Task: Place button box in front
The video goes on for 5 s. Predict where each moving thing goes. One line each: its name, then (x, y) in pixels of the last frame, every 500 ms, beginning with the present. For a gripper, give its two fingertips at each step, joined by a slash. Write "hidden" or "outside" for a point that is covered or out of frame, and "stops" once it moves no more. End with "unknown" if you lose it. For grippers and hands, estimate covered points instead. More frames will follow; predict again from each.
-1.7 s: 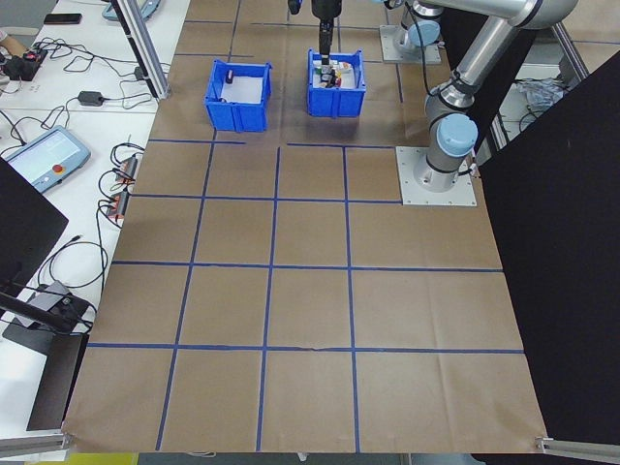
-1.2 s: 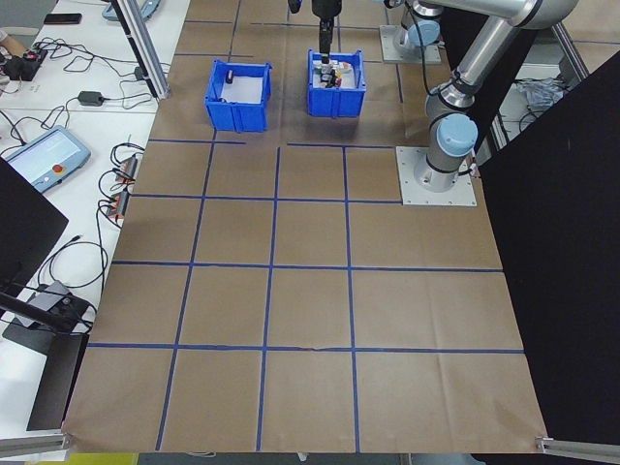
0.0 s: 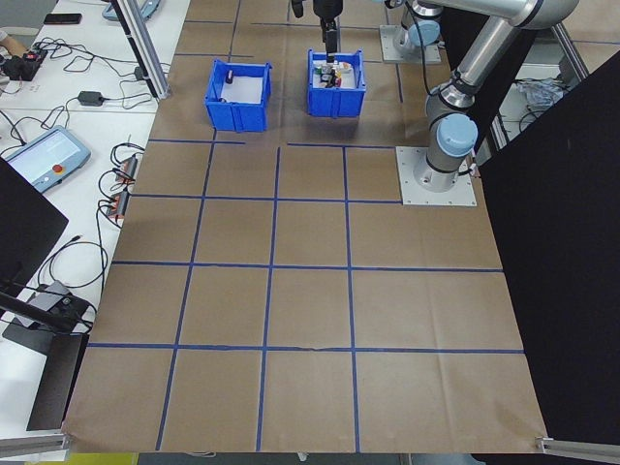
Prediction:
blue bin full of buttons: (336, 85) (336, 85) (336, 85) (336, 85) (336, 85) (336, 85) (336, 85) (333, 85) (329, 85) (324, 85) (303, 94)
nearly empty blue bin with white liner: (238, 98) (238, 98) (238, 98) (238, 98) (238, 98) (238, 98) (238, 98) (234, 75) (229, 52) (226, 28) (250, 9)
left gripper: (331, 63)/(330, 54) (338, 66)/(324, 56) (346, 67)/(325, 58) (356, 67)/(332, 61) (365, 68)/(340, 65) (366, 69)/(347, 67) (362, 70)/(354, 69) (358, 70)/(352, 69) (355, 70)/(349, 69) (352, 71)/(346, 70) (334, 79)/(328, 78)
right gripper: outside outside outside outside (256, 81)/(284, 82) (257, 85)/(280, 86) (258, 91)/(274, 92) (255, 67)/(268, 68) (251, 41)/(261, 42) (248, 17)/(255, 18) outside

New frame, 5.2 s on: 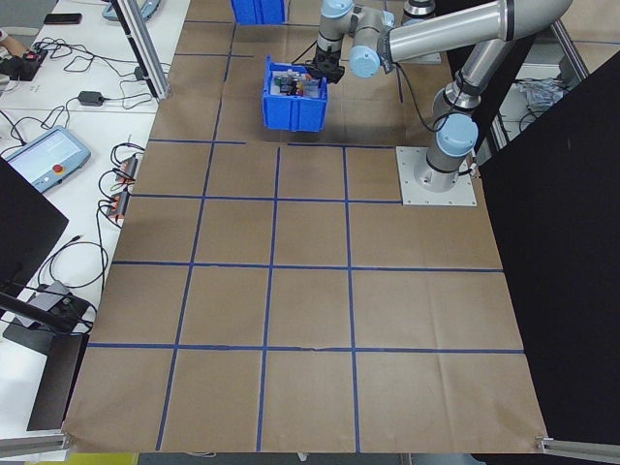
blue bin full of buttons: (294, 97) (260, 87) (226, 77) (227, 81) stops
nearly empty blue bin with white liner: (259, 2) hidden hidden hidden hidden hidden hidden (318, 21) (319, 32) (320, 45) (321, 60)
left gripper: (327, 82)/(322, 81) (291, 72)/(286, 71) (255, 62)/(250, 60) (254, 63)/(247, 60) (256, 62)/(247, 57) (263, 56)/(252, 46) (271, 50)/(258, 34) (276, 45)/(266, 27) (275, 43)/(277, 26) (278, 47)/(284, 30) (284, 54)/(289, 38)
right gripper: outside outside outside outside outside outside outside outside (341, 22)/(347, 22) (342, 32)/(348, 32) (344, 47)/(350, 48)

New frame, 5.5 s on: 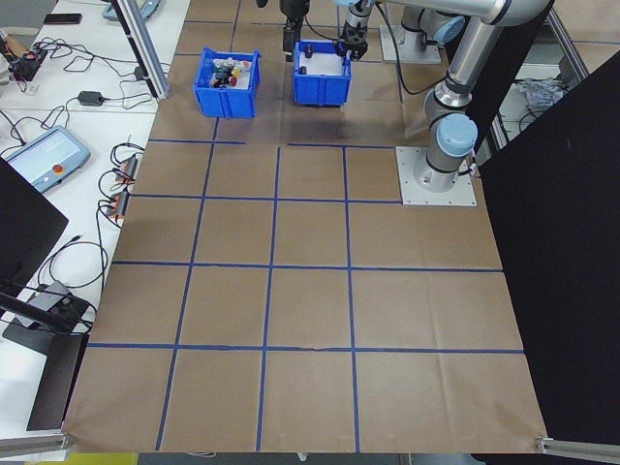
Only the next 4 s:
right gripper: (346, 62)/(352, 63) (346, 69)/(352, 70) (339, 63)/(354, 65) (332, 56)/(355, 59) outside outside outside outside outside

